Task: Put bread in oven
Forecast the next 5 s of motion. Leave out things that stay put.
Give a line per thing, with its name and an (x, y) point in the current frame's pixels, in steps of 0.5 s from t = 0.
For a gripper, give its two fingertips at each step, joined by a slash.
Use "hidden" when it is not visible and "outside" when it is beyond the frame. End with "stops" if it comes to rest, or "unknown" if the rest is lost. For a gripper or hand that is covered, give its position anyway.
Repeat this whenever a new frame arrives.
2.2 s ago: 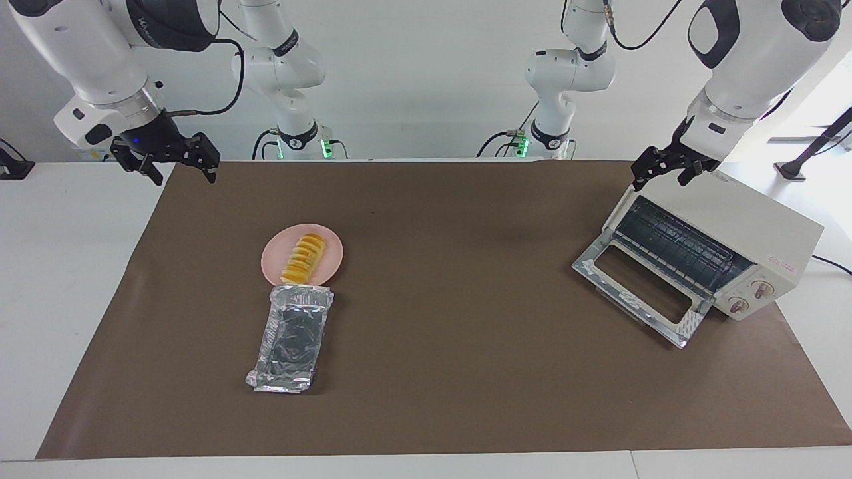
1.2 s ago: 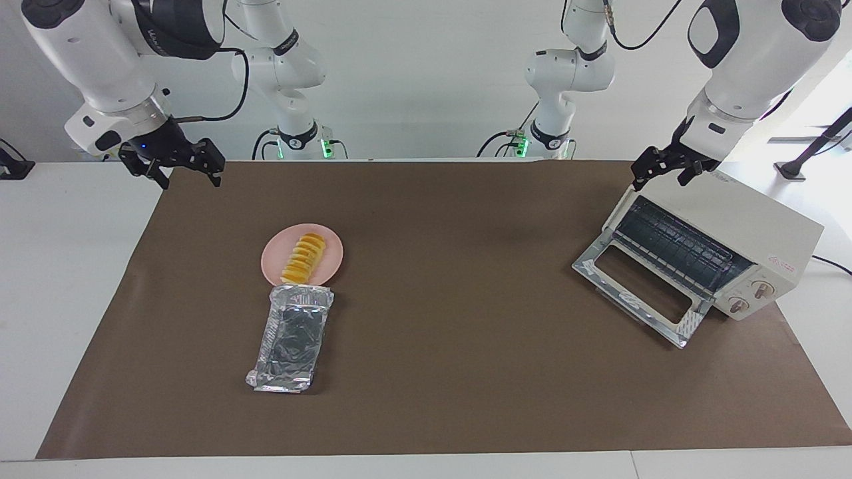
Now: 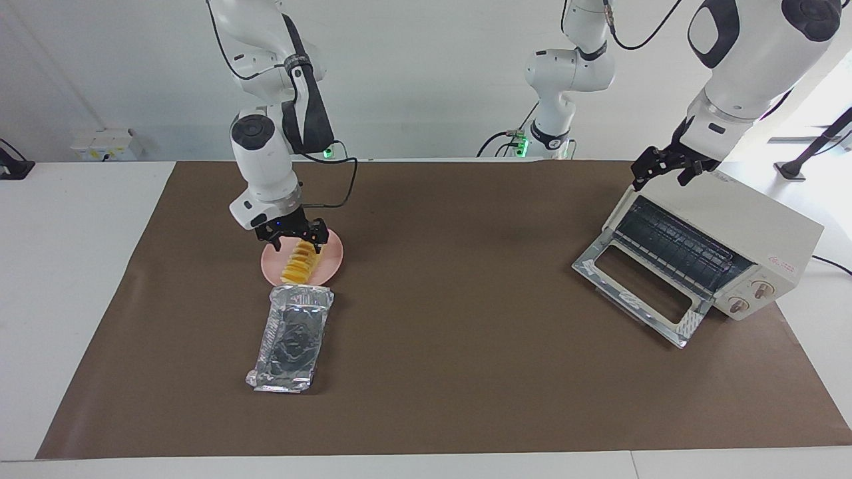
yellow ridged bread: (302, 258) (302, 258) (302, 258) (302, 261) (300, 258) (289, 257) (278, 288) (283, 331) (288, 340) (294, 339) (296, 338)
robot's right gripper: (280, 249)/(317, 252) (283, 255)/(319, 255) (285, 259)/(321, 258) (297, 263)/(314, 262) (300, 259)/(306, 259) (289, 253)/(294, 253) (268, 282)/(274, 282) (282, 330)/(287, 329) (286, 341)/(291, 340) (292, 341)/(296, 340) (272, 332)/(305, 327)

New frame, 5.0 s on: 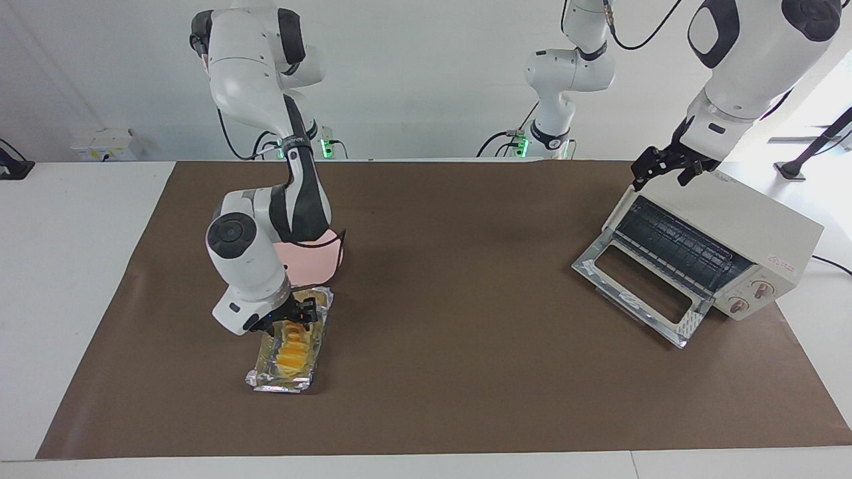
yellow ridged bread: (296, 338) (296, 338) (295, 338) (291, 338) (287, 332) (294, 318) (383, 291) (444, 270) (463, 269) (465, 271) (461, 277)
aluminium foil tray: (292, 338) (292, 338) (291, 338) (287, 337) (285, 331) (293, 317) (383, 290) (447, 267) (465, 266) (468, 269) (465, 275)
robot's right gripper: (274, 333)/(305, 328) (241, 335)/(285, 333) (230, 346)/(270, 345) (247, 354)/(258, 353) (254, 353)/(255, 353) (262, 339)/(263, 339) (362, 314)/(363, 314) (429, 288)/(430, 288) (441, 290)/(442, 290) (442, 294)/(443, 294) (430, 293)/(450, 289)

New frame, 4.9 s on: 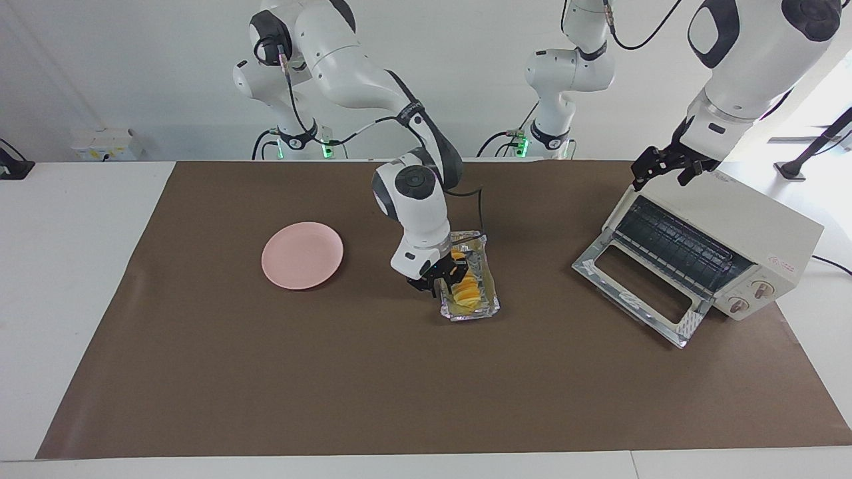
robot's right gripper: (434, 295)/(448, 292) (404, 285)/(442, 280) (327, 282)/(368, 282) (240, 279)/(284, 277) (167, 253)/(213, 247) (150, 228)/(199, 222) (143, 222)/(193, 216) (136, 201)/(186, 195) (132, 184)/(181, 180) (135, 181)/(186, 179) (136, 176)/(187, 174)

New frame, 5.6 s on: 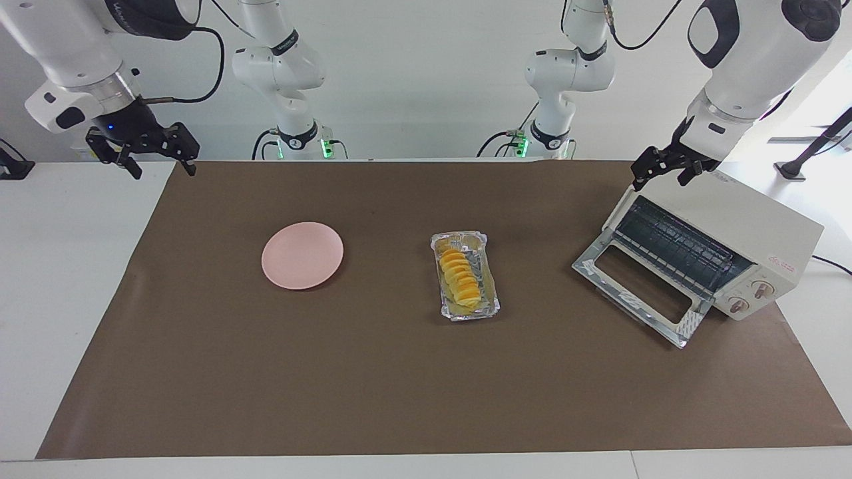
yellow ridged bread: (459, 277) (459, 277) (459, 277) (459, 277) (459, 277) (459, 277) (470, 279) (519, 278) (596, 274) (643, 265) (661, 250)
aluminium foil tray: (465, 275) (465, 275) (465, 275) (465, 275) (465, 275) (464, 276) (476, 277) (525, 277) (601, 274) (651, 265) (670, 250)
robot's left gripper: (640, 187)/(682, 182) (636, 186)/(678, 182) (558, 196)/(600, 190) (455, 250)/(494, 247) (419, 275)/(455, 272) (420, 276)/(445, 273) (436, 278)/(437, 278) (492, 282)/(492, 281) (576, 285)/(577, 284) (626, 272)/(626, 272) (645, 261)/(646, 260)

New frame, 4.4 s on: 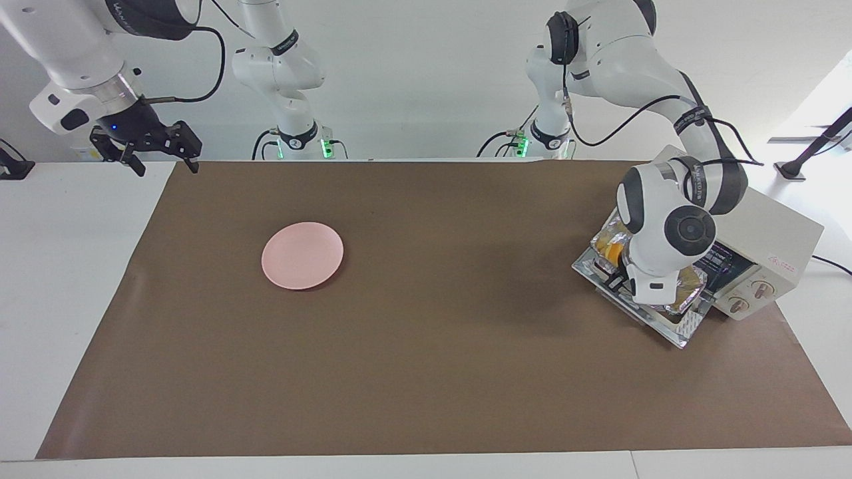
yellow ridged bread: (640, 267) (659, 250) (670, 249) stops
aluminium foil tray: (647, 267) (669, 250) (677, 247) stops
robot's left gripper: (621, 276)/(621, 275) (643, 261)/(643, 261) (655, 260)/(656, 259) (660, 264)/(671, 251) (663, 275)/(688, 249) (702, 250)/(741, 241) (710, 212)/(751, 209) (690, 204)/(732, 202) (667, 197)/(710, 198) stops

